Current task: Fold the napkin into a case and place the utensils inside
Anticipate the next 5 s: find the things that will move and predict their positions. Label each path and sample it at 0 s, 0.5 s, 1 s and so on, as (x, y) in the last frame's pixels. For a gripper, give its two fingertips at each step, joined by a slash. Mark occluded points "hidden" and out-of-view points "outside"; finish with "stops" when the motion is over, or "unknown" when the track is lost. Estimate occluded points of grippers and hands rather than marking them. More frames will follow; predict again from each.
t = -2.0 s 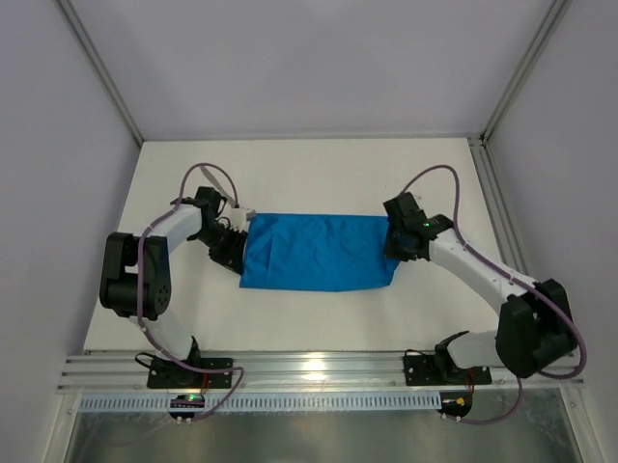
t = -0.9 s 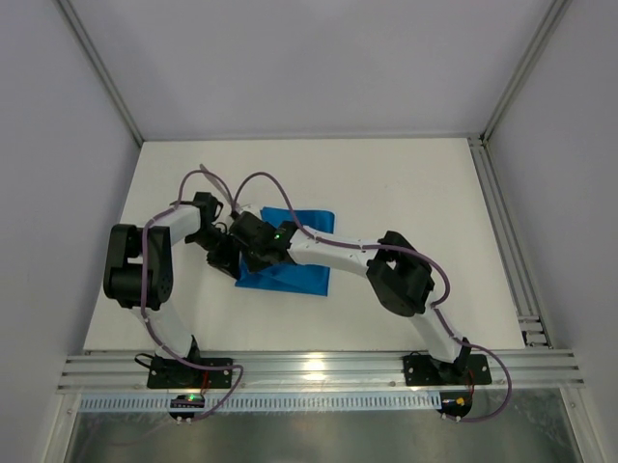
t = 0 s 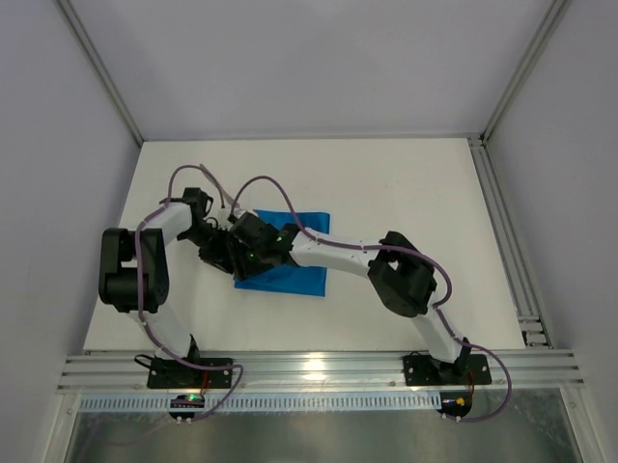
blue cloth napkin: (284, 253) (284, 253) (283, 252) (281, 251) (291, 268) stops
robot's left gripper: (230, 271)/(233, 272) (227, 269)/(236, 271) (236, 278)/(241, 280) (239, 282)/(239, 282) (236, 290)/(236, 290) (235, 290)/(238, 291) (236, 275)/(237, 276) (241, 293)/(242, 293) (240, 291)/(242, 292) (236, 281)/(242, 285) (230, 279)/(236, 283)
robot's right gripper: (237, 278)/(251, 272) (312, 243)/(322, 243) (326, 231)/(332, 233) (324, 231)/(324, 231) (340, 253)/(340, 253) (343, 256)/(347, 258) (340, 241)/(340, 241) (342, 243)/(342, 243) (348, 243)/(348, 243) (345, 242)/(352, 245) (342, 247)/(344, 247)

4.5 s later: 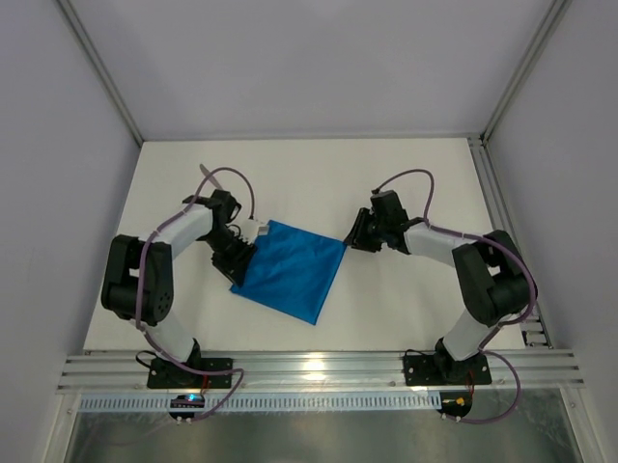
blue cloth napkin: (291, 271) (291, 271) (305, 272) (317, 276) stops
robot's left gripper: (236, 281)/(242, 285) (230, 279)/(236, 283) (230, 276)/(237, 280) (243, 270)/(250, 275) (255, 268)/(261, 272) (255, 272)/(261, 275) (252, 269)/(260, 274) (250, 267)/(258, 272) (250, 267)/(257, 272) (249, 267)/(257, 273) (245, 264)/(253, 269)
robot's right gripper: (345, 243)/(352, 246) (343, 247)/(344, 247) (363, 257)/(363, 257) (387, 264)/(399, 269) (304, 310)/(304, 310) (298, 314)/(298, 314) (313, 223)/(318, 221) (326, 229)/(330, 227) (327, 229)/(327, 229) (326, 222)/(326, 222) (315, 265)/(315, 265)

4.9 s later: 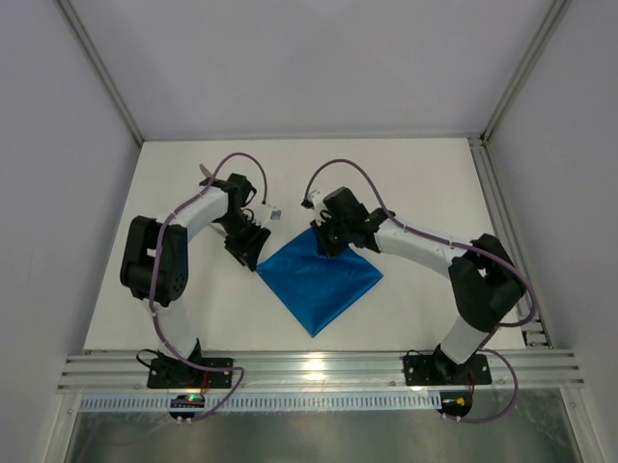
robot's left gripper: (246, 265)/(254, 270) (244, 263)/(252, 267) (249, 265)/(257, 270) (257, 266)/(263, 271) (254, 269)/(258, 272) (253, 265)/(260, 271) (256, 254)/(264, 264) (264, 261)/(271, 271) (264, 264)/(271, 274) (303, 311)/(298, 332) (318, 317)/(311, 341)
robot's right gripper: (319, 253)/(319, 253) (313, 308)/(313, 308) (313, 322)/(313, 322) (315, 323)/(315, 323) (315, 326)/(318, 322) (321, 295)/(334, 285) (367, 279)/(386, 282) (371, 283)/(378, 285) (372, 280)/(372, 280) stops

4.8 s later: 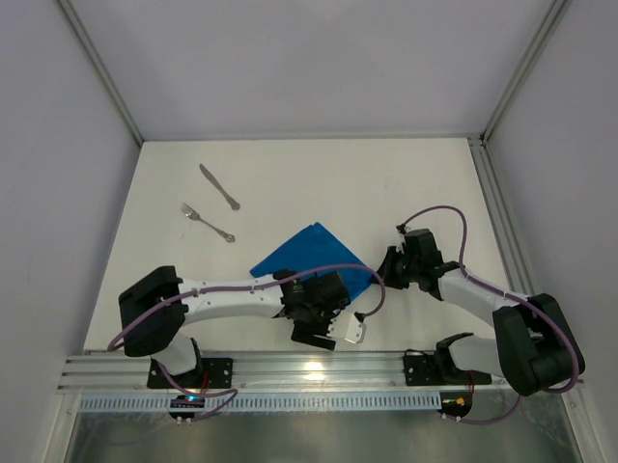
blue cloth napkin: (313, 277) (313, 276) (313, 276) (313, 275) (312, 272) (311, 268) (316, 265) (335, 261) (379, 257) (429, 263) (431, 255)
robot's left gripper: (318, 315)/(310, 340) (315, 325)/(308, 345) (315, 327)/(315, 328) (312, 324)/(312, 324) (311, 321)/(311, 321) (310, 316)/(310, 316) (310, 297)/(310, 297) (316, 264)/(316, 264) (359, 255)/(359, 255) (418, 265)/(418, 265) (432, 257)/(432, 257)
robot's right gripper: (371, 280)/(371, 280) (371, 280)/(371, 280) (371, 281)/(371, 281) (364, 269)/(384, 272) (355, 277)/(370, 281) (362, 283)/(366, 284) (369, 270)/(369, 270) (388, 232)/(388, 232) (437, 231)/(437, 231) (493, 234)/(493, 234) (493, 227)/(493, 227)

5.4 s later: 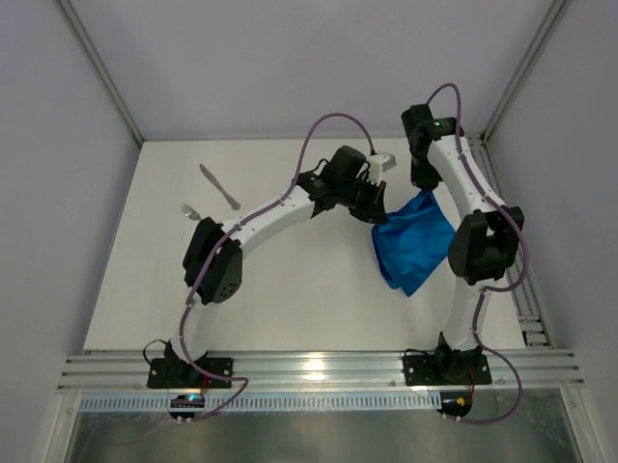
blue cloth napkin: (410, 241) (365, 229) (349, 226) (340, 222) (338, 221) (338, 221) (338, 221) (337, 220) (336, 219) stops
robot's left gripper: (386, 222)/(386, 222) (324, 234)/(324, 234) (306, 231)/(306, 231) (283, 226)/(294, 223) (280, 216)/(290, 216) (288, 225)/(297, 228) (290, 229)/(296, 232) (293, 231)/(293, 231) (294, 227)/(294, 227) (292, 223)/(292, 223) (284, 223)/(284, 223)
robot's right gripper: (430, 192)/(430, 192) (362, 192)/(362, 192) (325, 181)/(342, 183) (356, 205)/(379, 208) (369, 254)/(383, 257) (360, 269)/(365, 270) (354, 271)/(359, 272) (355, 269)/(361, 271) (355, 267)/(359, 268) (356, 263)/(356, 263) (359, 261)/(359, 261)

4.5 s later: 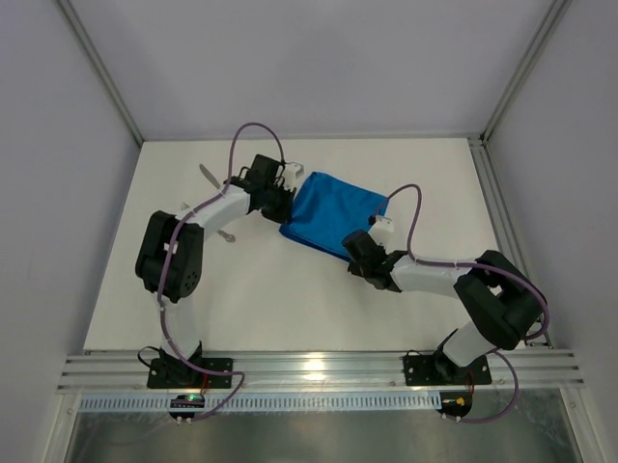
blue cloth napkin: (334, 218) (332, 218) (329, 218) (328, 219) (327, 219) (327, 220) (321, 229) (314, 245) (315, 251) stops
robot's left gripper: (291, 222)/(291, 222) (284, 225)/(284, 225) (282, 231)/(282, 231) (282, 232)/(282, 232) (279, 232)/(279, 232) (279, 232)/(279, 232) (276, 245)/(276, 245) (260, 272)/(266, 276) (268, 218)/(281, 222) (270, 210)/(284, 214) (254, 204)/(269, 207)
robot's right gripper: (357, 263)/(357, 263) (359, 261)/(359, 261) (359, 262)/(359, 262) (358, 263)/(358, 263) (360, 262)/(368, 261) (351, 250)/(351, 250) (351, 261)/(351, 261) (355, 280)/(355, 280) (347, 260)/(351, 260) (357, 288)/(371, 291) (361, 282)/(362, 283)

